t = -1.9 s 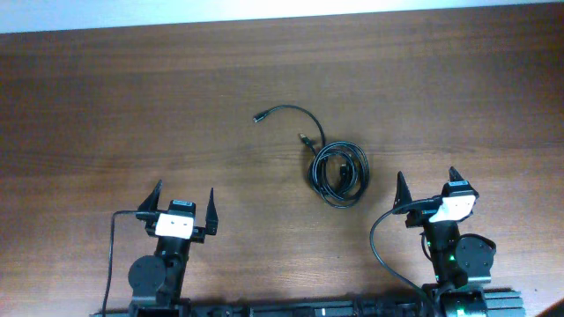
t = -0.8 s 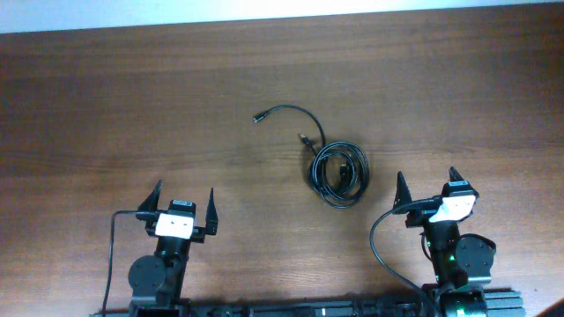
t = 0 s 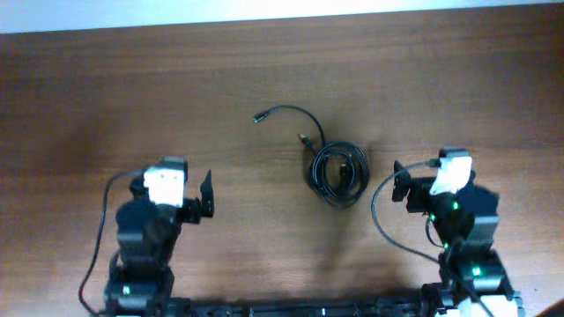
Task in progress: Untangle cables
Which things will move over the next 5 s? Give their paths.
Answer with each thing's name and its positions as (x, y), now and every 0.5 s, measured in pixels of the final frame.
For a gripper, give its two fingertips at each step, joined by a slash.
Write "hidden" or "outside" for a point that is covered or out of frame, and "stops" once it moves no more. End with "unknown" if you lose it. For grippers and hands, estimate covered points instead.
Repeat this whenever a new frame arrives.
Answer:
long black cable: (333, 167) (333, 167) (333, 167) (333, 168) (325, 162) (314, 155) (318, 150) (330, 147) (339, 150) stops
thin black cable: (339, 173) (339, 173) (339, 173) (340, 174) (330, 168) (318, 159) (322, 155) (337, 153) (333, 158) (324, 153) (328, 153)
medium black cable: (337, 173) (337, 173) (337, 173) (337, 174) (325, 169) (309, 163) (312, 160) (326, 158) (317, 167) (308, 160) (313, 161)
robot's left gripper: (161, 169)/(209, 175) (183, 158)/(225, 165) (246, 98)/(285, 112) (325, 152)/(336, 161) (326, 137)/(326, 137) (321, 141)/(321, 141) (304, 139)/(304, 139) (321, 138)/(321, 138) (315, 143)/(315, 143) (302, 133)/(302, 133) (312, 134)/(312, 134)
robot's right gripper: (398, 164)/(442, 162) (393, 153)/(436, 153) (388, 153)/(430, 152) (388, 154)/(430, 153) (377, 160)/(410, 159) (380, 169)/(380, 169) (373, 158)/(382, 161) (369, 153)/(371, 154) (402, 125)/(405, 125) (382, 150)/(405, 156) (362, 148)/(378, 159)

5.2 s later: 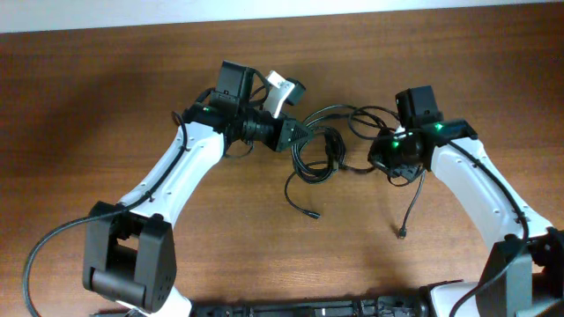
long black cable: (340, 148) (336, 144) (332, 140) (331, 140) (330, 140) (331, 134) (333, 142) (328, 124) (318, 119) (317, 122) (314, 127)
thin black cable: (330, 153) (327, 152) (325, 150) (324, 150) (323, 150) (324, 144) (324, 152) (320, 134) (310, 129) (309, 133) (307, 137)
medium black cable: (316, 161) (316, 159) (316, 157) (315, 157) (314, 158) (315, 153) (316, 158) (312, 141) (303, 136) (302, 140) (301, 144)
robot's left gripper: (311, 133)/(311, 133) (299, 147)/(299, 147) (306, 134)/(306, 134) (310, 134)/(310, 134) (310, 134)/(310, 134) (314, 128)/(314, 128) (313, 134)/(313, 134) (309, 115)/(309, 115) (294, 115)/(294, 115) (299, 114)/(299, 114) (301, 119)/(301, 119)
robot's right gripper: (375, 163)/(376, 164) (416, 129)/(417, 130) (359, 141)/(378, 145) (337, 147)/(356, 155) (339, 150)/(342, 152) (327, 151)/(335, 156) (352, 150)/(362, 155) (342, 136)/(359, 143) (331, 128)/(349, 129) (325, 127)/(339, 148) (329, 123)/(339, 141)

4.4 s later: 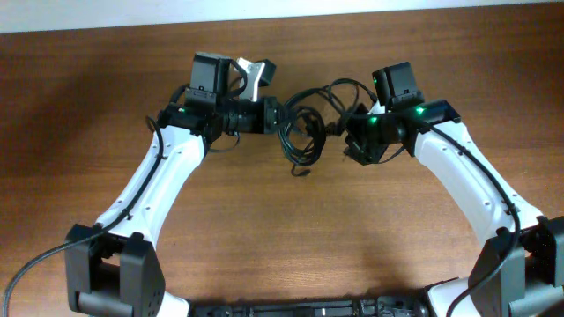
long black cable: (317, 122) (314, 126) (311, 131) (324, 137) (296, 134) (313, 133) (319, 129) (321, 128) (299, 136) (328, 130) (326, 148)
thin black cable: (309, 132) (308, 136) (306, 140) (320, 144) (288, 144) (307, 141) (313, 137) (315, 135) (289, 148) (322, 138) (319, 155)
medium black cable: (302, 139) (301, 143) (300, 147) (316, 150) (283, 151) (302, 147) (307, 143) (310, 140) (281, 154) (318, 144) (316, 160)
robot's left gripper: (294, 116)/(294, 116) (303, 117)/(303, 117) (296, 123)/(296, 123) (311, 125)/(311, 125) (280, 128)/(280, 128) (306, 122)/(306, 122) (306, 123)/(306, 123) (309, 117)/(309, 117) (270, 134)/(270, 134) (313, 117)/(313, 117) (313, 132)/(313, 132)
robot's right gripper: (327, 132)/(342, 150) (327, 117)/(337, 136) (329, 125)/(340, 143) (337, 132)/(337, 132) (325, 125)/(325, 126) (334, 135)/(334, 135) (329, 131)/(353, 148) (328, 117)/(330, 120) (364, 134)/(364, 135) (347, 147)/(354, 147) (327, 134)/(341, 126)

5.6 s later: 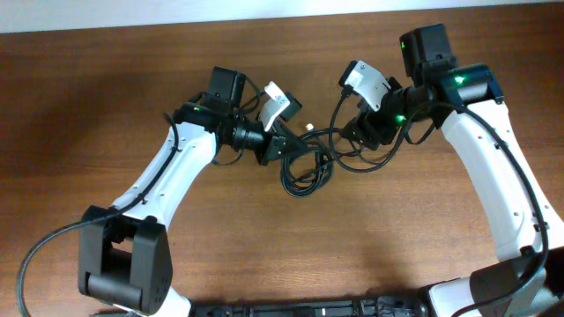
long black cable: (318, 161) (335, 158) (344, 152) (338, 131) (333, 114) (335, 113) (339, 113) (342, 114) (341, 131) (339, 149) (339, 166)
thin black cable: (311, 167) (323, 160) (340, 148) (343, 122) (342, 108) (345, 111) (347, 110) (349, 113) (349, 125) (349, 138) (350, 150)
medium black cable: (306, 171) (315, 163) (322, 144) (325, 110) (327, 93) (332, 93) (336, 93) (340, 94) (339, 112) (338, 131) (338, 148)
robot's left gripper: (306, 148)/(306, 148) (314, 144)/(314, 144) (317, 132)/(317, 136) (303, 110)/(309, 115) (313, 106)/(327, 103) (290, 105)/(312, 97) (320, 114)/(332, 109) (337, 114)/(348, 110) (328, 114)/(328, 114) (259, 124)/(264, 122) (243, 125)/(269, 120)
robot's right gripper: (343, 134)/(357, 108) (331, 155)/(340, 122) (327, 139)/(327, 138) (334, 101)/(335, 101) (335, 77)/(335, 78) (346, 78)/(346, 78) (347, 77)/(347, 77) (344, 81)/(344, 81) (347, 91)/(347, 91) (370, 95)/(370, 95) (371, 115)/(388, 116)

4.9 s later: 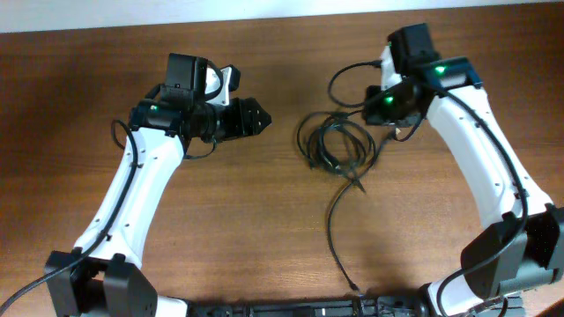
long black cable: (338, 166) (340, 167) (338, 160) (287, 126) (243, 136) (227, 151) (207, 148) (190, 146) stops
thin black cable: (349, 150) (354, 149) (352, 143) (322, 123) (310, 152) (303, 160) (297, 165) (296, 165) (303, 161) (340, 143) (351, 137)
medium black cable: (337, 148) (339, 149) (335, 145) (292, 128) (276, 162) (260, 162) (243, 160) (242, 161) (244, 160) (250, 153) (252, 151)
robot's left gripper: (245, 126)/(270, 120) (286, 115)/(315, 129) (334, 132)/(335, 133) (281, 54)/(281, 54) (224, 27)/(224, 27) (133, 44)/(138, 43) (198, 133)/(227, 128) (223, 170)/(252, 167) (219, 174)/(250, 171) (218, 174)/(251, 170) (224, 170)/(257, 165)
robot's right gripper: (363, 116)/(380, 117) (373, 132)/(398, 133) (391, 129)/(415, 134) (370, 111)/(394, 117) (311, 138)/(338, 135) (337, 141)/(357, 137) (327, 144)/(353, 139) (317, 146)/(343, 141) (296, 153)/(318, 145) (404, 54)/(405, 54) (443, 87)/(443, 87)

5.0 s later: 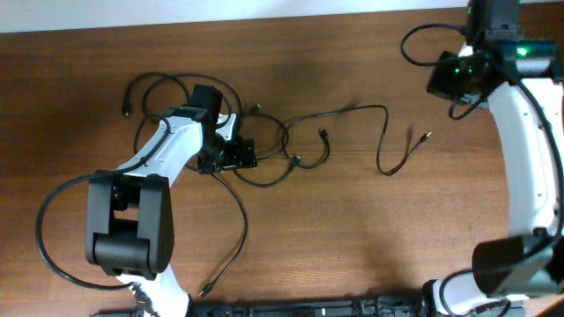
thin black cable: (351, 137) (351, 137) (351, 137) (351, 137) (348, 136) (332, 116) (317, 59) (308, 74) stops
medium black cable: (252, 151) (252, 151) (252, 151) (252, 151) (252, 151) (251, 147) (251, 131) stops
robot's left gripper: (224, 170)/(257, 165) (225, 170)/(257, 165) (226, 169)/(257, 164) (215, 167)/(246, 161) stops
robot's right gripper: (443, 87)/(443, 87) (421, 93)/(421, 93) (415, 92)/(419, 94) (307, 113)/(315, 113) (287, 118)/(297, 125) (245, 74)/(245, 74) (326, 19)/(326, 19) (391, 49)/(391, 49) (325, 87)/(335, 88) (295, 128)/(310, 127) (292, 122)/(294, 123)

